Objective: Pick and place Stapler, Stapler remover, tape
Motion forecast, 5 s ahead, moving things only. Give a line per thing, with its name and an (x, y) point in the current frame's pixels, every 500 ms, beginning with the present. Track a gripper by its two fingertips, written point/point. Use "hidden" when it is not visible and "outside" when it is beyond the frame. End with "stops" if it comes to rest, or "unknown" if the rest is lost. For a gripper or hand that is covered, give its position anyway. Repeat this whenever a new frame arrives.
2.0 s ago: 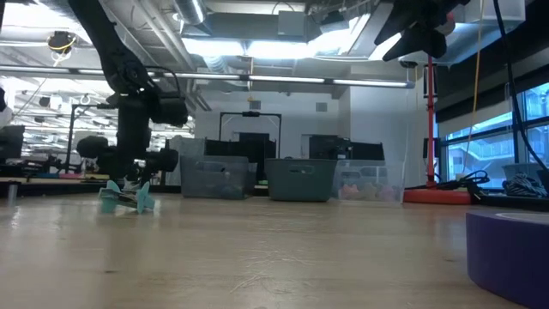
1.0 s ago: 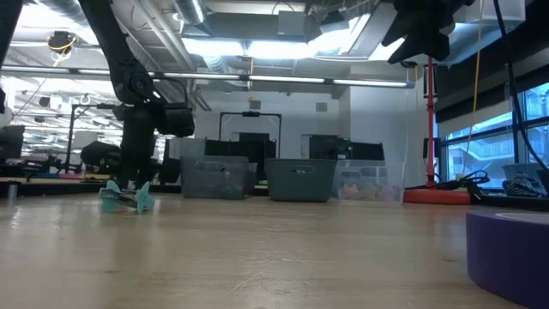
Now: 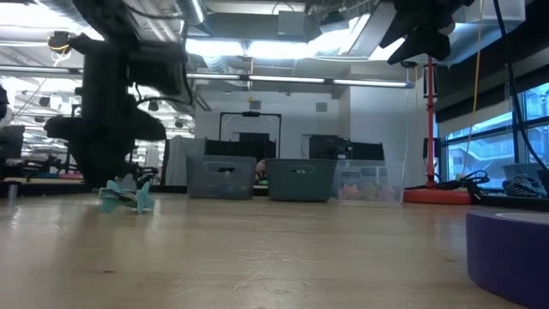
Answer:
pale gray staple remover: (124, 184) (189, 180) (240, 185) (291, 190) (317, 188) (323, 179) (328, 172) (335, 166) (360, 138) (378, 113) (363, 155)
robot's left gripper: (94, 191)/(100, 192) (162, 192)/(164, 189) (229, 201)/(230, 198) (286, 208)/(288, 205) (292, 204)/(293, 200) (311, 181)/(313, 176) (308, 180)/(310, 174) (309, 180)/(312, 172) (250, 197)/(265, 175) (267, 68)/(281, 39) (251, 0)/outside
robot's right gripper: (381, 49)/(389, 64) (379, 47)/(387, 63) (389, 37)/(392, 60) (366, 107)/(367, 122) (326, 134)/(327, 143) (331, 155)/(331, 163) (332, 158)/(332, 162) (335, 162)/(335, 162) (372, 121)/(372, 121) (381, 105)/(381, 105) (363, 154)/(363, 154)

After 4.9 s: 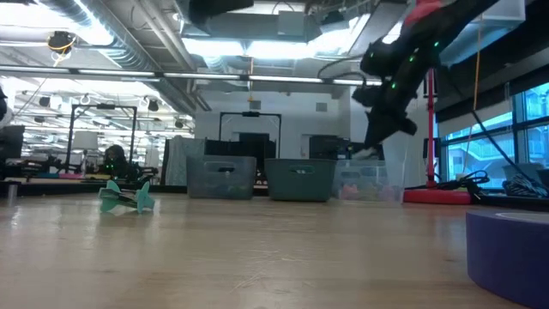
pale gray staple remover: (362, 151) (365, 173) hidden hidden hidden hidden hidden hidden hidden hidden hidden
purple tape roll: (525, 257) (525, 257) (525, 257) (525, 257) (525, 257) (525, 257) (525, 257) (518, 257) (373, 61) (317, 69) (301, 128)
robot's left gripper: (253, 5)/outside outside (250, 2)/outside (248, 7)/outside (245, 14)/outside stops
robot's right gripper: (365, 147)/(365, 147) (363, 171)/(363, 171) (346, 127)/(354, 135) (417, 23)/(417, 48) (478, 20)/(461, 58) (543, 108)/(505, 149) outside/(510, 218) (516, 250)/(495, 263) (380, 71)/(379, 78) (314, 70)/(315, 72) (293, 131)/(295, 132)

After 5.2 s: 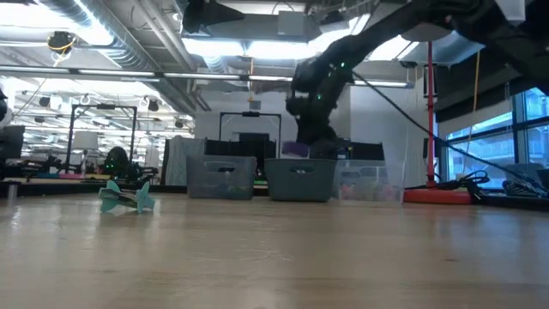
purple tape roll: (297, 152) (301, 173) stops
robot's left gripper: (244, 17)/outside (244, 17)/outside (244, 16)/outside (230, 50)/(238, 19) (192, 81)/(213, 41) (49, 108)/outside outside outside outside (152, 77)/(152, 72) (223, 116)/(225, 114)
robot's right gripper: (295, 149)/(296, 150) (300, 171)/(301, 172) (294, 150)/(304, 156) (306, 94)/(314, 104) (353, 81)/(361, 87) (376, 92)/(385, 99) (364, 88)/(374, 96) (364, 88)/(373, 96) (364, 88)/(373, 96) (365, 89)/(375, 96) (373, 92)/(382, 98)

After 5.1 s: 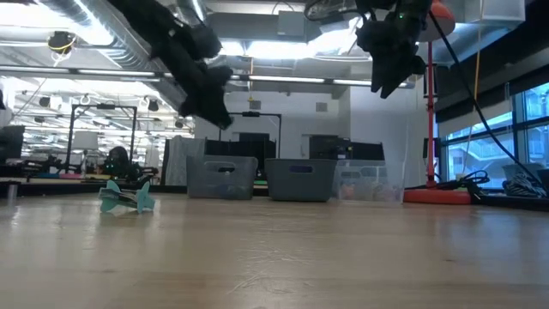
robot's left gripper: (225, 125)/(228, 123) (224, 174)/(226, 173) (221, 182)/(227, 181) (226, 157)/(238, 150) (217, 73)/(224, 56) (156, 63)/(157, 25) (116, 121)/(105, 93) (87, 178)/(112, 164) (129, 182)/(167, 167) (118, 188)/(159, 176) (109, 212)/(150, 204)
robot's right gripper: (373, 93)/(383, 99) (373, 93)/(383, 99) (374, 93)/(383, 99) (374, 93)/(383, 99) (369, 92)/(377, 97) (358, 87)/(366, 94) (357, 87)/(366, 93) (357, 87)/(366, 93) (362, 89)/(370, 95) stops

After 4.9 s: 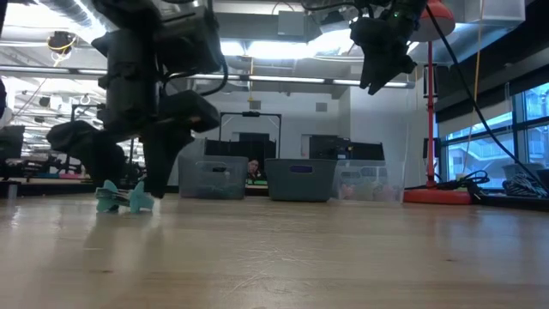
teal staple remover: (124, 198) (120, 198) (204, 160) (292, 118) (333, 73) (357, 31) (358, 26) (361, 23) (362, 23) (362, 24) (368, 32)
robot's left gripper: (111, 208)/(152, 199) (114, 213)/(133, 211) (178, 199)/(187, 195) (297, 121)/(301, 113) (360, 57)/(360, 48) (367, 31)/(366, 23) (365, 19)/(365, 11) (369, 17)/(368, 9) (370, 17)/(370, 9) (370, 17)/(370, 9) (372, 43)/(371, 20)
robot's right gripper: (362, 89)/(370, 95) (362, 89)/(370, 95) (364, 87)/(372, 94) (387, 23)/(393, 37) (382, 21)/(388, 39) (377, 14)/(380, 34) (370, 15)/(375, 35) (367, 15)/(371, 34) (369, 24)/(370, 26) (369, 24)/(369, 24) (371, 30)/(371, 30)

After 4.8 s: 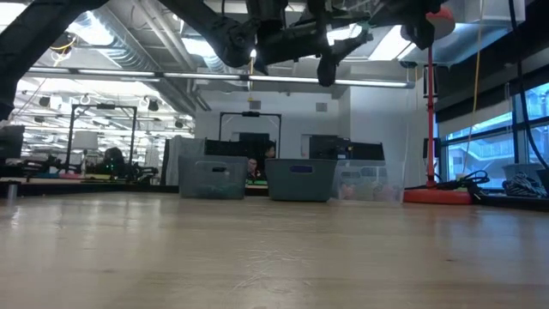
teal staple remover: (362, 24) (377, 45) (374, 96) (371, 142) (364, 167) (367, 181) hidden hidden hidden hidden hidden
robot's left gripper: (371, 29)/(370, 12) (364, 67)/(365, 40) (349, 111)/(355, 80) (310, 21)/outside outside outside stops
robot's right gripper: (369, 26)/(369, 26) (380, 41)/(380, 41) (383, 89)/(383, 89) (372, 138)/(372, 138) (362, 163)/(362, 163) (369, 180)/(369, 180) (357, 148)/(362, 151) (353, 44)/(353, 45) (416, 57)/(416, 57) (428, 74)/(427, 75) (428, 75)/(427, 76)

